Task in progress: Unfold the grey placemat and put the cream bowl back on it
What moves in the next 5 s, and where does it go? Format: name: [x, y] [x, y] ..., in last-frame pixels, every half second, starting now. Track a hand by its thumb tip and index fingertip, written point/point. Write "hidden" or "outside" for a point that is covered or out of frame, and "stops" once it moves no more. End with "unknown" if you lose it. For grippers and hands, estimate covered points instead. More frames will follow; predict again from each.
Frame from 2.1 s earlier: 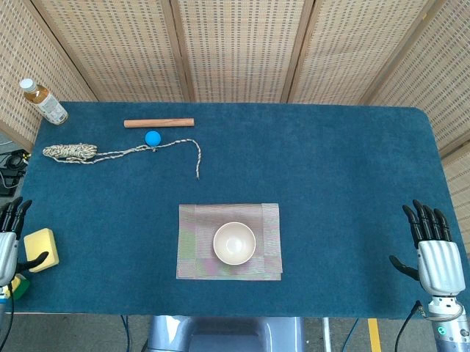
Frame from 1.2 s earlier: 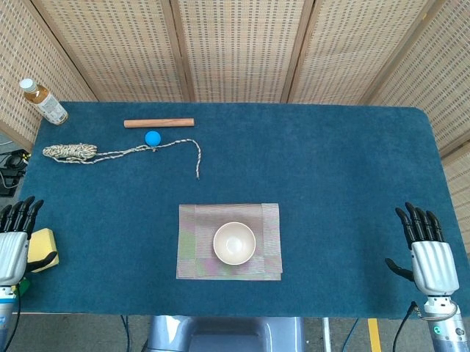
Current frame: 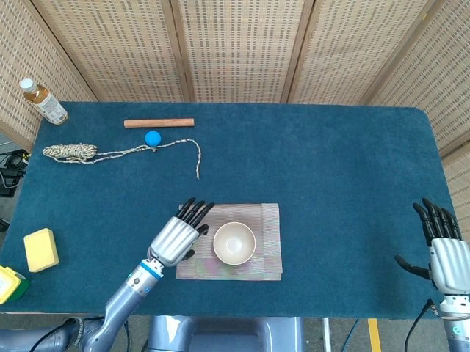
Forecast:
cream bowl: [234, 243] [234, 243] [233, 246] [209, 233] [155, 213] [120, 210] [108, 215] [107, 220] stops
left robot hand: [194, 252]/[206, 232] [212, 256]/[227, 236] [219, 255]/[231, 239] [196, 242]/[206, 228] [141, 225]/[149, 211] [105, 223]/[112, 209] [90, 228]/[99, 209] [86, 229]/[101, 190] [102, 224]/[114, 185] [153, 246]/[164, 224] [178, 257]/[189, 241]
right robot hand: [395, 257]/[413, 204] [402, 254]/[423, 200] [402, 253]/[424, 199] [401, 254]/[422, 200] [399, 255]/[419, 202] [397, 256]/[417, 202] [395, 256]/[415, 203] [395, 256]/[414, 203] [396, 256]/[417, 203] [398, 255]/[421, 202] [401, 254]/[424, 201]

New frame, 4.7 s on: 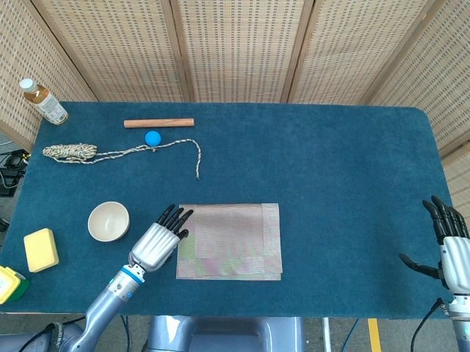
left robot hand: [175, 251]/[187, 235] [180, 262]/[192, 246] [177, 264]/[190, 249] [181, 267]/[193, 252] [185, 269]/[197, 254] [188, 266]/[200, 251] [190, 262]/[203, 244] [191, 261]/[202, 246] [187, 261]/[197, 247] [177, 249]/[186, 234] [171, 217]/[175, 205]

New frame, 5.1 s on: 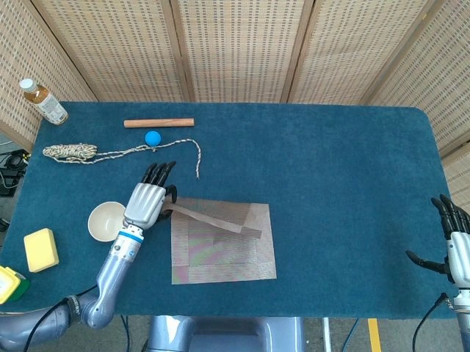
grey placemat: [221, 241] [218, 226] [218, 214] [217, 212] stops
left robot hand: [170, 212]/[174, 201] [173, 176]/[173, 167] [173, 176]/[174, 137] [153, 182]/[151, 136] [109, 210]/[104, 160] [68, 253]/[55, 201] [63, 258]/[48, 206] stops
right robot hand: [406, 252]/[432, 199] [408, 249]/[433, 197] [408, 247]/[431, 196] [401, 252]/[422, 199] [391, 257]/[405, 204] [369, 265]/[374, 212] [306, 272]/[297, 222] [272, 284]/[258, 235] [270, 282]/[260, 236] [266, 278]/[258, 234] [262, 273]/[253, 232]

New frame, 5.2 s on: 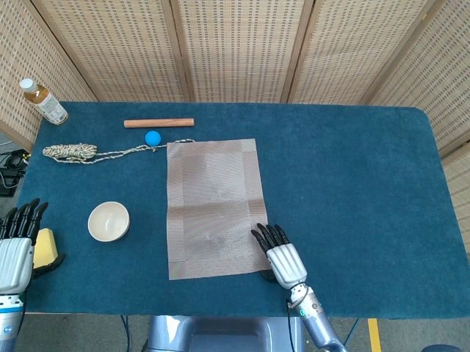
grey placemat: [216, 210] [216, 210] [216, 209] [216, 209] [217, 209] [225, 212] [255, 224] [274, 219] stops
left robot hand: [65, 254]/[48, 203] [66, 255]/[48, 203] [66, 254]/[48, 202] [67, 254]/[49, 203] [68, 254]/[49, 203] [68, 255]/[50, 203] [68, 255]/[51, 204] [69, 253]/[52, 202] [73, 253]/[59, 202] [99, 239]/[96, 192] [137, 220]/[148, 179]
right robot hand: [260, 271]/[251, 231] [258, 270]/[249, 235] [255, 267]/[252, 248] [255, 264]/[256, 257] [260, 262]/[261, 256] [278, 258]/[278, 252] [329, 244]/[329, 238] [358, 219]/[356, 210] [372, 221]/[372, 187] [381, 238]/[389, 188] [388, 253]/[403, 201]

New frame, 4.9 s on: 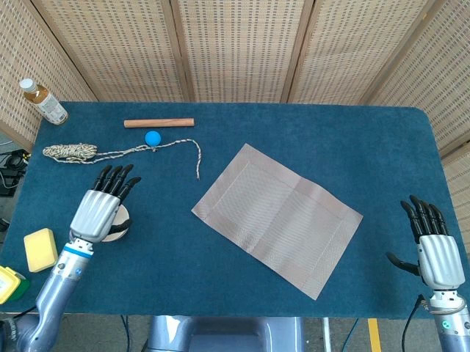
grey placemat: [278, 219] [278, 219] [278, 219] [278, 219] [281, 219] [277, 219] [265, 221] [256, 234] [251, 244] [251, 249] [251, 251]
left robot hand: [131, 221]/[140, 178] [164, 213]/[178, 182] [181, 216]/[194, 189] [197, 209]/[208, 191] [203, 211]/[213, 195] [198, 210]/[207, 196] [187, 216]/[194, 204] [180, 249]/[189, 239] [181, 277]/[192, 267] [183, 288]/[194, 278] [174, 294]/[192, 276]
right robot hand: [387, 254]/[401, 202] [392, 249]/[410, 197] [398, 244]/[419, 193] [401, 241]/[425, 191] [401, 241]/[426, 190] [400, 243]/[423, 191] [396, 246]/[419, 194] [389, 252]/[408, 199] [389, 255]/[408, 202] [388, 255]/[406, 202] [386, 257]/[403, 203]

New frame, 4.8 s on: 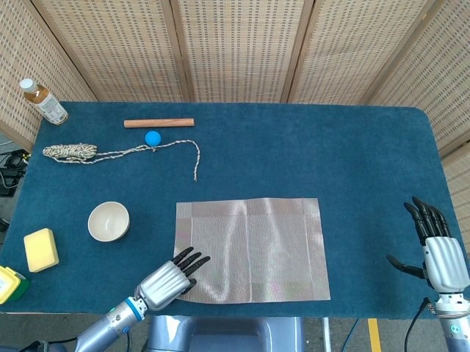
cream bowl: [109, 221] [109, 221] [109, 221] [109, 221] [109, 221] [111, 221] [134, 221] [184, 234] [226, 249] [234, 249] [245, 255]
left robot hand: [184, 293]/[195, 282] [161, 296]/[187, 265] [118, 263]/[131, 235] [96, 246]/[100, 224] [97, 243]/[98, 229] [105, 243]/[105, 234] [127, 244]/[128, 236] [172, 250]/[178, 238] [212, 259]/[222, 243] [221, 259]/[232, 243] [220, 249]/[236, 221]
right robot hand: [387, 256]/[405, 203] [386, 257]/[402, 204] [383, 259]/[399, 206] [381, 260]/[395, 207] [380, 262]/[392, 208] [379, 262]/[393, 209] [382, 260]/[397, 207] stops

